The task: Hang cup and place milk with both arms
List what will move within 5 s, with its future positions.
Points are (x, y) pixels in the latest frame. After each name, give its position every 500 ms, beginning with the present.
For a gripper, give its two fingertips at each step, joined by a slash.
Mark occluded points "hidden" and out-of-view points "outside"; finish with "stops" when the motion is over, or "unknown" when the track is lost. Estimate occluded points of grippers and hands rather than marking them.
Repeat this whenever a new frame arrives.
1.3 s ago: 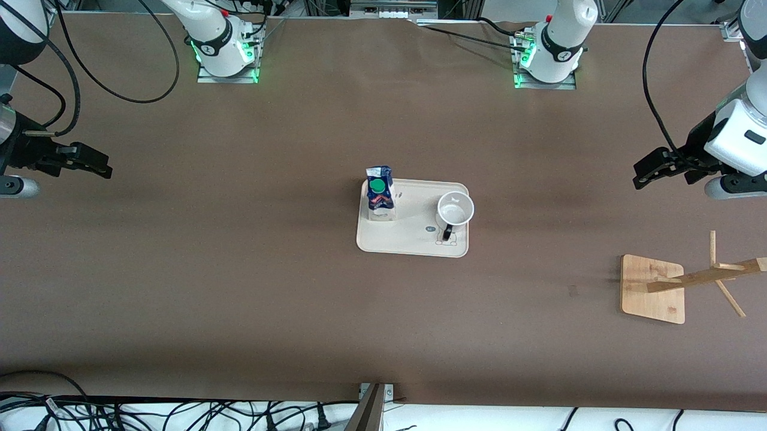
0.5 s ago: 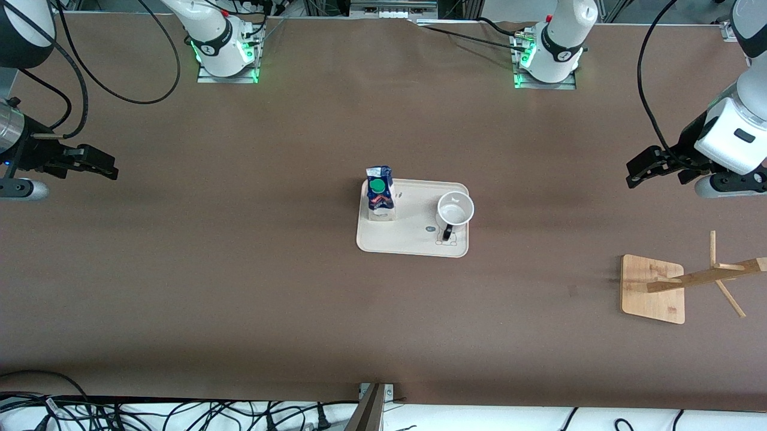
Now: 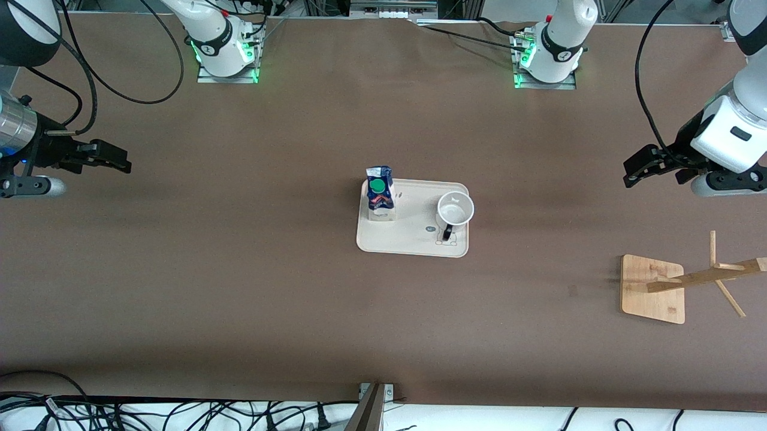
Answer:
robot's right gripper: (83, 168)/(128, 167) (104, 163)/(146, 160) (162, 186)/(201, 185) (193, 187)/(232, 189) (206, 187)/(244, 190) (260, 189)/(296, 196) (288, 185)/(324, 194) (303, 182)/(340, 191) (330, 181)/(366, 188) (358, 177)/(393, 182) (354, 182)/(388, 186)

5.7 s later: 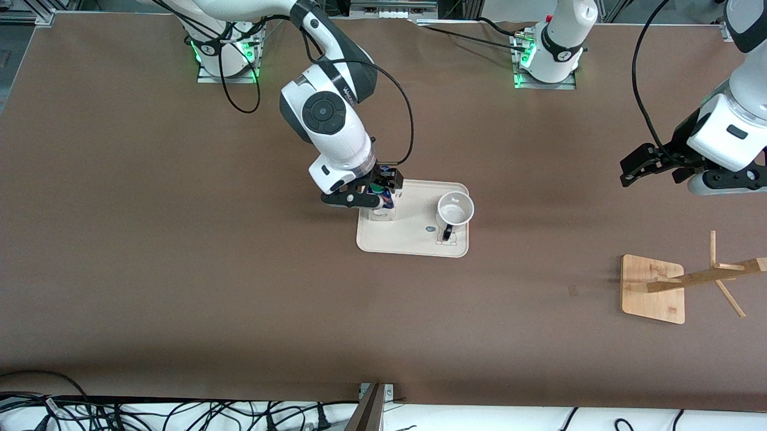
blue and white milk carton: (380, 193) (380, 193) (380, 193) (380, 193) (377, 196) (377, 198) (379, 200) (376, 200) (290, 200) (225, 186) (197, 175)
robot's left gripper: (624, 182)/(672, 179) (625, 182)/(672, 179) (625, 182)/(672, 179) (625, 182)/(672, 179) (624, 180)/(671, 177) (620, 179)/(668, 176) (606, 180)/(653, 179) (598, 195)/(644, 194) (571, 198)/(614, 197) (474, 203)/(512, 200) (418, 199)/(451, 200)
robot's right gripper: (357, 188)/(392, 191) (359, 188)/(393, 190) (361, 187)/(395, 188) (358, 191)/(392, 190) (362, 195)/(383, 194) (365, 195)/(380, 195) (373, 191)/(389, 191) (367, 185)/(383, 185) (272, 184)/(291, 184) (193, 178)/(211, 179) (170, 172)/(187, 173)

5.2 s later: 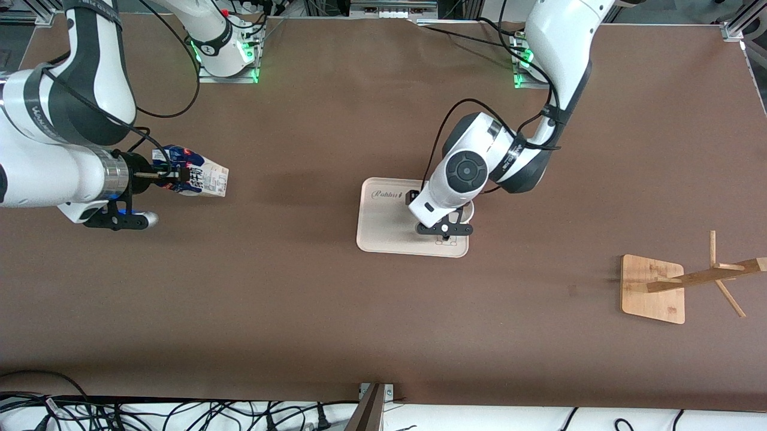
blue and white milk carton: (192, 172) (194, 187) (199, 199) stops
white smiley mug: (454, 212) (454, 212) (455, 212) (472, 219) (514, 235) (577, 243) (644, 248) (676, 251) (693, 248) (700, 255) (701, 267)
robot's left gripper: (417, 202)/(450, 203) (421, 203)/(453, 208) (426, 205)/(452, 209) (451, 212)/(454, 213) (496, 229)/(499, 229) (580, 232)/(582, 232) (635, 239)/(638, 240) (666, 243)/(669, 244) (681, 239)/(684, 239) (699, 236)/(702, 237) (689, 236)/(711, 241)
robot's right gripper: (171, 173)/(188, 174) (176, 188)/(192, 188) (183, 199)/(198, 199) (183, 203)/(198, 203) (168, 202)/(198, 200) (151, 191)/(185, 190) (119, 183)/(156, 182) (96, 185)/(136, 183) (64, 178)/(108, 179) (60, 177)/(109, 182) (42, 177)/(93, 182)

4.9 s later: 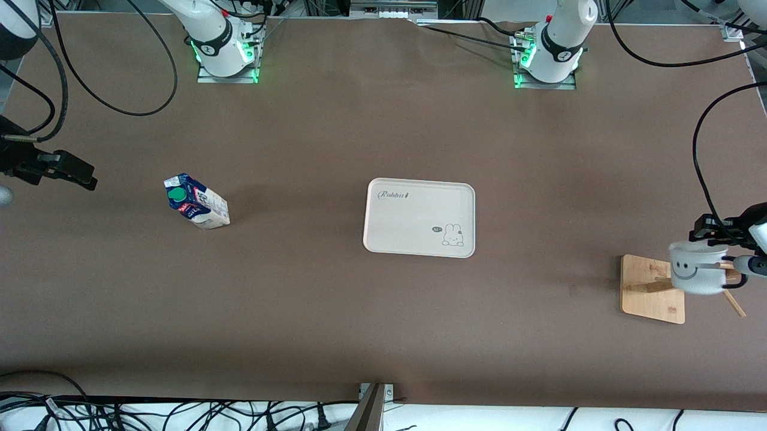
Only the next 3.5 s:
robot's left gripper: (692, 237)/(708, 241) (679, 231)/(724, 243) (629, 196)/(674, 204) (608, 172)/(652, 178) (613, 166)/(659, 171) (620, 167)/(666, 171) (641, 170)/(688, 172) (633, 172)/(680, 175)
robot's right gripper: (41, 180)/(92, 186) (50, 174)/(100, 179) (50, 179)/(98, 184) (57, 180)/(104, 184) (65, 177)/(113, 177) (63, 179)/(111, 176) (57, 177)/(106, 176) (56, 172)/(104, 172)

